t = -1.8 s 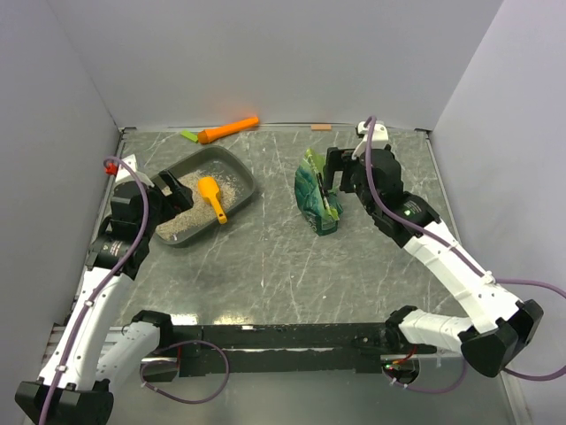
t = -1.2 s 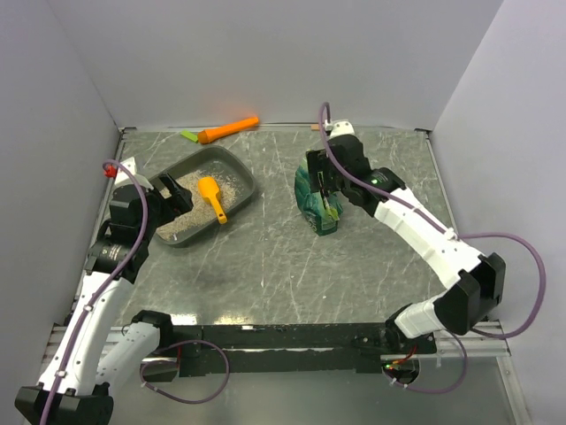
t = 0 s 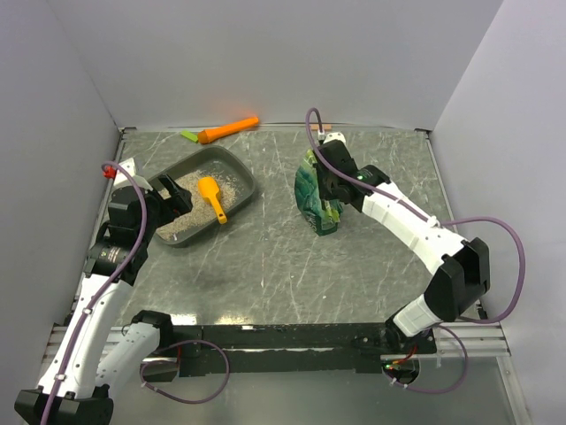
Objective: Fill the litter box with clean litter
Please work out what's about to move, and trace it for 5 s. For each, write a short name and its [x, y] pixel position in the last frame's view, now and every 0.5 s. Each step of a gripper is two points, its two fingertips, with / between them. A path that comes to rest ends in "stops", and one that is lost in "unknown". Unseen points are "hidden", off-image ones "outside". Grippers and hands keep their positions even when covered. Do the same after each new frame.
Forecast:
green litter bag: [317, 192] [319, 192] [319, 191] [319, 191] [319, 191] [319, 191] [319, 191] [319, 191] [318, 190] [318, 184] [287, 210]
black bag clip: [323, 191] [342, 189] [362, 219] [368, 249] [363, 258] stops
robot's left gripper: [159, 205]/[188, 193] [159, 205]/[188, 193] [160, 205]/[189, 193] [160, 206]/[189, 194] [160, 206]/[189, 194] [167, 208]/[196, 197] [179, 209]/[207, 202] [182, 211]/[210, 204] [184, 211]/[211, 204] [184, 211]/[211, 204] [179, 209]/[207, 202]
robot's right gripper: [328, 189]/[328, 189] [344, 181]/[344, 181] [377, 212]/[377, 212] [366, 247]/[375, 249] [356, 225]/[376, 231] [346, 181]/[361, 190] [342, 169]/[353, 181] [339, 163]/[346, 175] [326, 165]/[326, 166] [318, 153]/[318, 153] [274, 185]/[274, 185]

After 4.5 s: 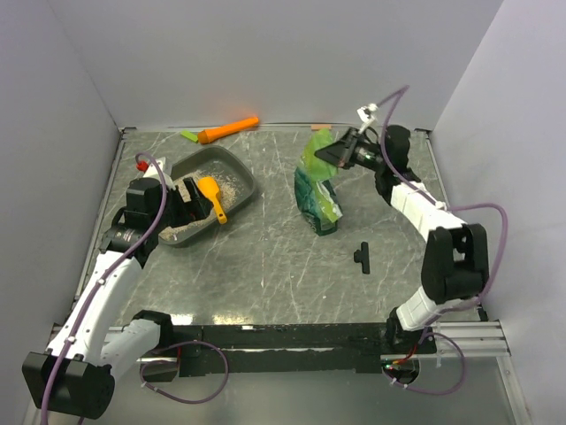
green litter bag: [317, 183] [284, 213] [263, 230] [246, 244] stops
robot's left gripper: [184, 211]/[211, 204] [178, 209]/[206, 201] [163, 211]/[192, 200] [161, 210]/[191, 199] [162, 210]/[192, 199] [172, 205]/[201, 201] [166, 208]/[196, 206] stops
robot's right gripper: [315, 153]/[315, 153] [272, 188]/[272, 188] [249, 219]/[249, 219] [219, 223]/[219, 223] [215, 227]/[215, 227] [222, 231]/[222, 231] [234, 236]/[235, 213] [266, 227]/[273, 203] [265, 227]/[272, 206] [266, 235]/[272, 213] [265, 238]/[270, 217]

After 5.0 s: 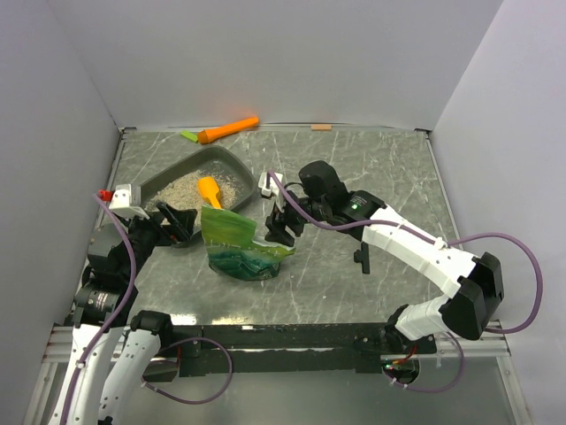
robot's right gripper: [265, 238]/[270, 216] [265, 243]/[269, 222] [264, 254]/[266, 235] [261, 229]/[261, 229] [271, 213]/[271, 213] [273, 214]/[281, 203] [288, 207]/[288, 207] [274, 230]/[274, 230] [269, 235]/[269, 235] [259, 252]/[273, 226] [258, 252]/[270, 224]

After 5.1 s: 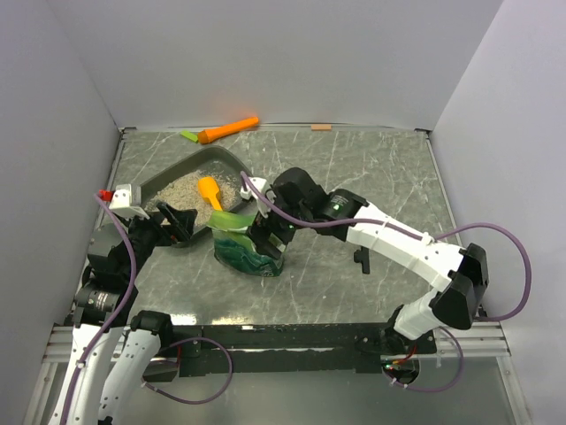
robot's right gripper: [257, 251]/[269, 223] [257, 213]/[275, 182] [262, 161]/[287, 147] [250, 182]/[271, 175] [241, 185]/[261, 180] [251, 191]/[258, 189] [260, 188]/[260, 188] [284, 191]/[284, 191] [260, 174]/[283, 171] [241, 182]/[264, 178] [246, 195]/[269, 191]

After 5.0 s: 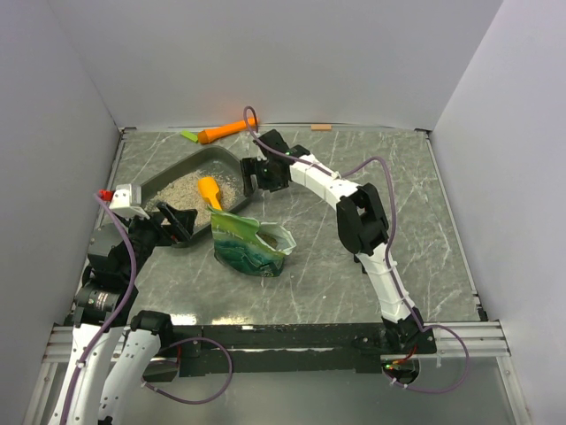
green litter bag: [251, 244] [251, 244] [251, 244] [251, 244] [251, 244] [251, 244] [252, 245] [256, 246] [261, 248] stops
grey litter box: [200, 196] [197, 199] [197, 204] [197, 204] [197, 204] [197, 204] [198, 205] [199, 211] [214, 204] [253, 187] [299, 179]
yellow-orange scoop: [211, 197] [211, 198] [211, 201] [210, 201] [210, 201] [210, 201] [211, 202] [214, 205] [233, 201] [270, 192] [314, 187]
robot's right gripper: [246, 195]/[269, 191] [253, 191]/[255, 190] [280, 204]/[280, 204] [274, 191]/[293, 191] [241, 173]/[265, 173] [241, 193]/[265, 192] [239, 198]/[258, 197] [246, 197]/[247, 197] [264, 197]/[266, 197] [306, 192]/[307, 193] [357, 204]/[358, 206]

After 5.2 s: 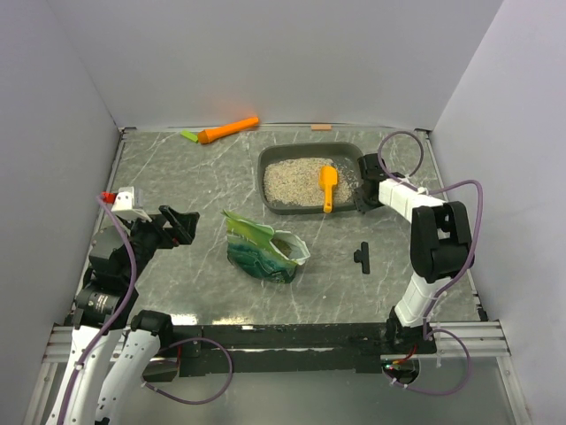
yellow-orange scoop: [328, 186] [328, 186] [328, 186] [328, 186] [328, 186] [333, 177] [338, 166] [325, 154] [322, 142] [269, 175] [261, 224]
robot's left gripper: [168, 215]/[197, 213] [168, 215]/[197, 213] [169, 215]/[198, 213] [169, 215]/[198, 213] [168, 215]/[198, 213] [168, 215]/[197, 213] [168, 215]/[197, 213] [167, 215]/[196, 214] [168, 212]/[197, 211] [184, 189]/[209, 196] [212, 213]/[227, 223]
robot's right gripper: [356, 203]/[358, 207] [354, 183]/[367, 201] [326, 163]/[352, 167] [315, 191]/[339, 190] [315, 195]/[337, 195] [325, 199]/[331, 199] [340, 181]/[346, 179] [347, 181]/[350, 175] [332, 164]/[338, 159] [303, 198]/[307, 190] [299, 235]/[301, 225]

